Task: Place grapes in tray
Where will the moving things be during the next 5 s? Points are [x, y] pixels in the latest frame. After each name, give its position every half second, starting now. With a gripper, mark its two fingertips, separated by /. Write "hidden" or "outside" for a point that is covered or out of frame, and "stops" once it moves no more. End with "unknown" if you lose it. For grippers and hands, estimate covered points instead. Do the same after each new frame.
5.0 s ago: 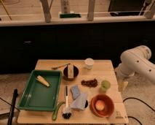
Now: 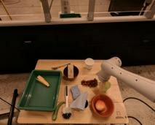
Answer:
light green cup: [105, 86] [105, 86] [105, 86] [105, 86] [105, 86] [105, 85] [106, 83] [109, 80] [108, 83] [104, 84] [104, 85]
robot's right gripper: [100, 90]/[96, 76] [99, 90]/[95, 76] [98, 89]/[95, 76] [98, 89]/[95, 76] [99, 89]/[95, 76] [98, 89]/[95, 76] [99, 89]/[95, 76] [99, 90]/[94, 76] [97, 89]/[92, 76] [96, 89]/[90, 77] [93, 85]/[92, 80]

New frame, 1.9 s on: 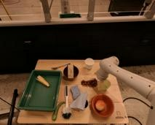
bunch of dark red grapes: [89, 83] [89, 83] [89, 83] [89, 83] [89, 83] [89, 83] [90, 83] [90, 82] [89, 82] [87, 81] [84, 81]
light green cup: [105, 86] [105, 86] [105, 84] [108, 80] [109, 83] [105, 84] [104, 85] [106, 86] [108, 87] stops
robot's right gripper: [99, 89]/[95, 76] [98, 89]/[95, 76] [98, 88]/[95, 77] [99, 90]/[94, 76] [98, 90]/[93, 76] [96, 89]/[91, 76] [94, 86]/[91, 80] [93, 82]/[93, 81] [94, 80]/[93, 79] [94, 76]/[94, 76] [94, 75]/[93, 74]

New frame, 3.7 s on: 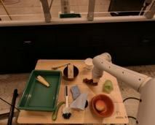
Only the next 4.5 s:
bunch of dark red grapes: [91, 82] [88, 81] [86, 81] [83, 81] [80, 80] [78, 80] [75, 80] [73, 80] [70, 79] [68, 79]
robot's right gripper: [94, 82]/[93, 81] [94, 79]/[94, 78] [95, 75]/[94, 74] [93, 74]/[92, 73] [89, 73]/[88, 72] [83, 73]/[82, 73] [78, 74]/[78, 74] [74, 75]/[74, 75] [71, 76]/[70, 75] [68, 76]/[67, 76]

